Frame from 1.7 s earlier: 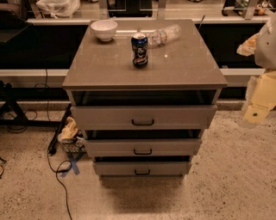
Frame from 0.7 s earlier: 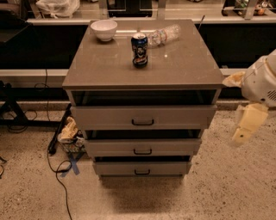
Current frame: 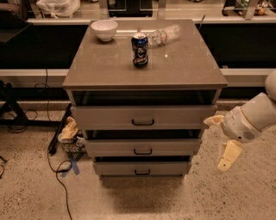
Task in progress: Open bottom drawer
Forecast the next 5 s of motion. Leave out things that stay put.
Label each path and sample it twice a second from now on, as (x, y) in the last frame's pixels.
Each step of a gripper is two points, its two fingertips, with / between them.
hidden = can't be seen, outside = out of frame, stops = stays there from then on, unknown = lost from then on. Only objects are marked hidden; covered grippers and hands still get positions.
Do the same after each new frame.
robot gripper: (204, 122)/(220, 171) (204, 128)/(219, 177) (201, 144)/(216, 191) (195, 162)/(210, 206) (186, 173)/(201, 216) (182, 173)/(196, 216) (176, 168)/(187, 209) (171, 163)/(181, 202) (172, 163)/(181, 202) (172, 163)/(180, 200) (170, 160)/(176, 197)

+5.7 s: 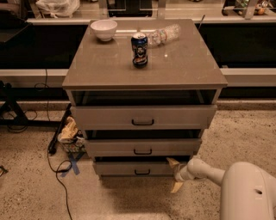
robot gripper: (166, 158)/(172, 192) (166, 158)/(171, 193) (166, 157)/(170, 191) (166, 156)/(169, 188) (166, 158)/(168, 184) (169, 160)/(169, 176) (171, 162)/(170, 174) (171, 162)/(170, 174) (171, 163)/(170, 175) (171, 165)/(171, 177) (172, 165)/(171, 178)

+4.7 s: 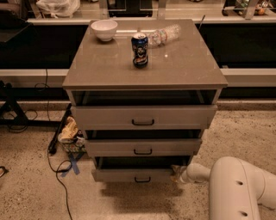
robot gripper: (171, 165)/(171, 178) (172, 166)/(171, 179) (172, 169)/(172, 181) (173, 167)/(173, 188) (173, 165)/(173, 194) (173, 163)/(174, 198) (172, 161)/(173, 196) (175, 163)/(176, 199) (177, 166)/(177, 196) (177, 169)/(178, 191) (178, 171)/(179, 186)

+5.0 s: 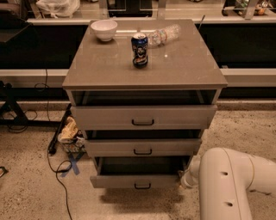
grey drawer with black handle: (142, 174) (142, 175) (142, 176) (142, 177) (142, 177) (142, 177) (142, 178) (142, 181) (142, 182) (142, 184) (142, 184)
robot gripper: (178, 171)/(179, 186) (178, 174)/(178, 187) (178, 174)/(177, 191) (177, 174)/(177, 196) (176, 174)/(176, 201) (174, 172)/(176, 207) (172, 177)/(175, 207) (173, 184)/(174, 203) (173, 186)/(173, 201) (174, 190)/(174, 205) (174, 192)/(174, 206)

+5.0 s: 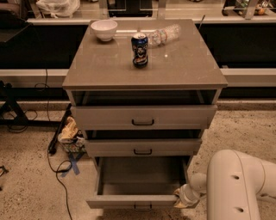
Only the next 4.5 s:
grey drawer with black handle: (142, 184) (142, 184) (142, 184) (142, 184) (142, 184) (142, 188) (142, 189) (142, 191) stops
robot gripper: (174, 192)/(174, 206) (174, 192)/(174, 206) (174, 192)/(174, 206) (176, 190)/(178, 215) (178, 187)/(184, 218) (176, 196)/(182, 218) (175, 203)/(177, 218) (177, 200)/(181, 218) (179, 198)/(185, 218) (181, 196)/(188, 218)

